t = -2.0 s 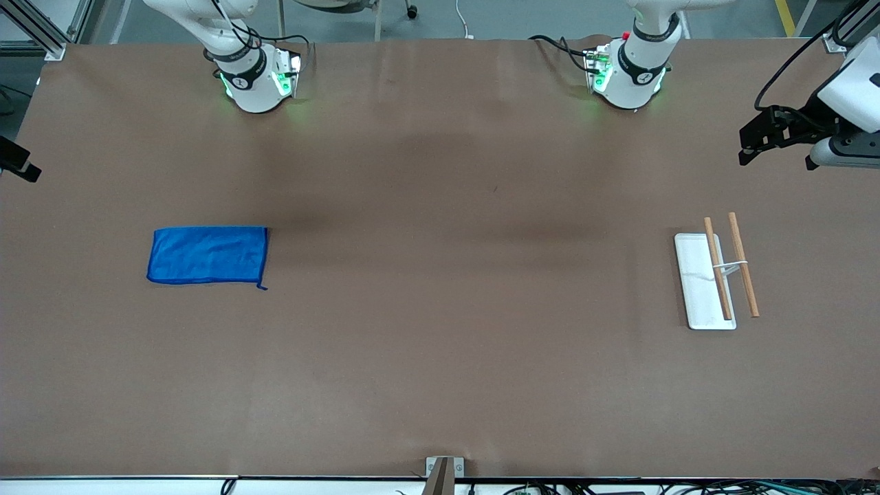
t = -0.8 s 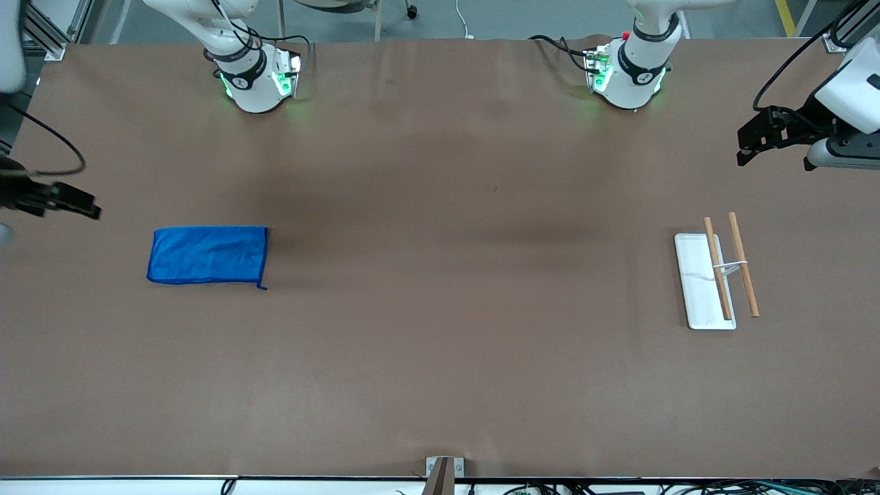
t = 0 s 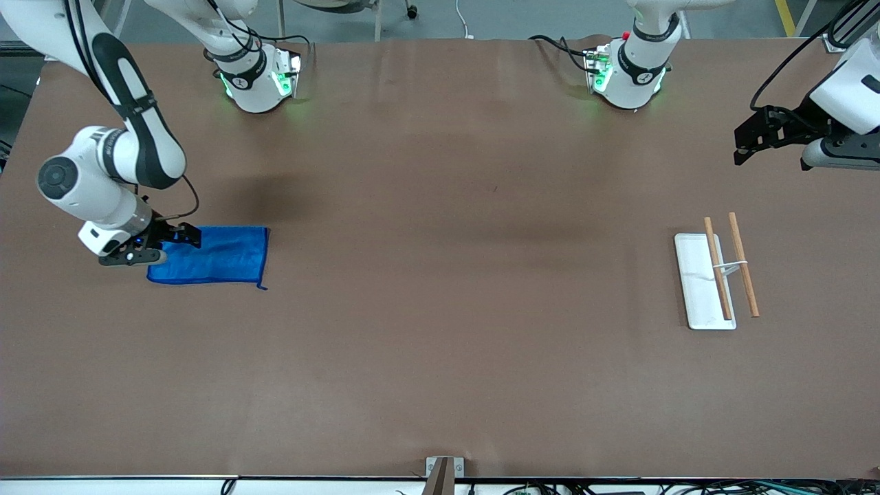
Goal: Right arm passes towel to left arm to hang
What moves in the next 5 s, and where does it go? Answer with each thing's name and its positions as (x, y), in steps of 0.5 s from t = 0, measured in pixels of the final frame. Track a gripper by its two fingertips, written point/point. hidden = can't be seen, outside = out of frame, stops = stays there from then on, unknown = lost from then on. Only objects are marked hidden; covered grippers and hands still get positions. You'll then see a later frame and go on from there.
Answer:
blue towel: (208, 256) (208, 256) (210, 253) (232, 254) (256, 255) (294, 251) (379, 229) (465, 208) (505, 190) stops
robot's left gripper: (738, 161)/(799, 166) (738, 161)/(799, 166) (738, 161)/(799, 166) (738, 161)/(799, 166) (720, 164)/(776, 172) (647, 235)/(675, 245) (606, 265)/(607, 279) (549, 262)/(538, 272) (532, 239)/(514, 242) (527, 227)/(507, 228) (533, 216)/(515, 217)
robot's right gripper: (160, 247)/(196, 244) (178, 247)/(210, 244) (191, 244)/(208, 242) (195, 238)/(197, 238) (178, 236)/(181, 235) (294, 241)/(296, 241) (391, 219)/(393, 219) (460, 195)/(462, 194) (495, 177)/(496, 176) stops

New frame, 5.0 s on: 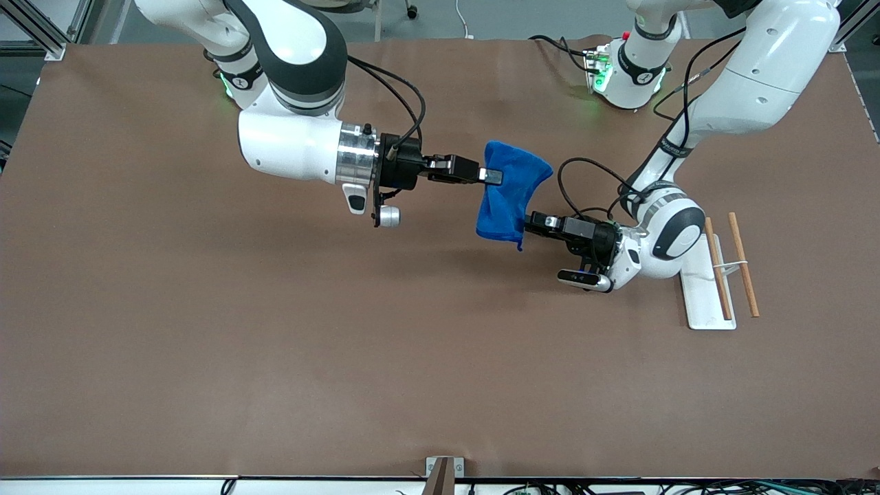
blue towel: (509, 190) (513, 192) (518, 195) (560, 220) (605, 246) (649, 268) (688, 271) (726, 275) (743, 276) (724, 276) (718, 276)
robot's left gripper: (533, 216)/(515, 217) (527, 208)/(513, 209) (533, 211)/(530, 211) (571, 223)/(570, 223) (636, 261)/(636, 261) (677, 259)/(677, 258) (728, 262)/(729, 261) (776, 265)/(777, 265) (802, 261)/(803, 261) (802, 261)/(806, 259) (801, 262)/(818, 256)
robot's right gripper: (500, 178)/(501, 177) (500, 179)/(501, 179) (500, 179)/(501, 178) (485, 190)/(496, 189) (385, 237)/(406, 237) (250, 273)/(281, 276) (109, 258)/(151, 265) (17, 186)/(67, 195) outside/(20, 176) outside/(19, 178) outside/(21, 183)

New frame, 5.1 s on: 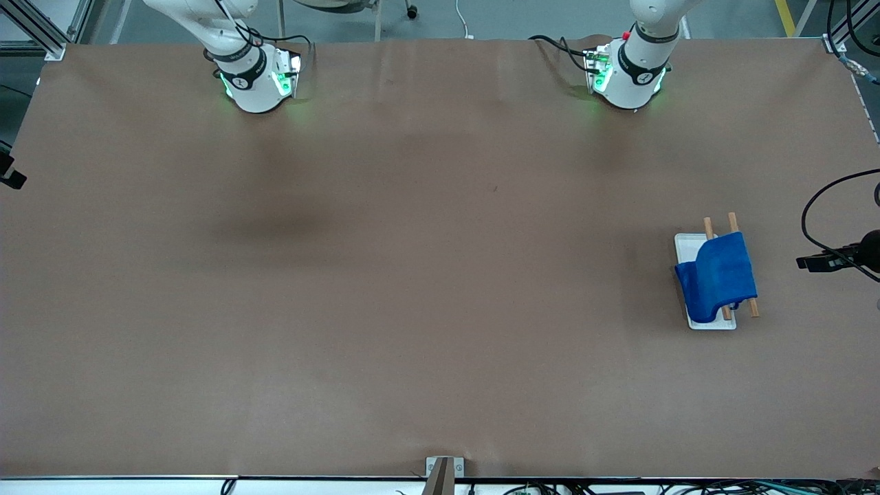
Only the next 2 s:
robot's left gripper: (800, 263)/(822, 257) (812, 275)/(855, 263) (813, 250)/(867, 239) (789, 190)/(850, 183) (758, 147)/(818, 141)

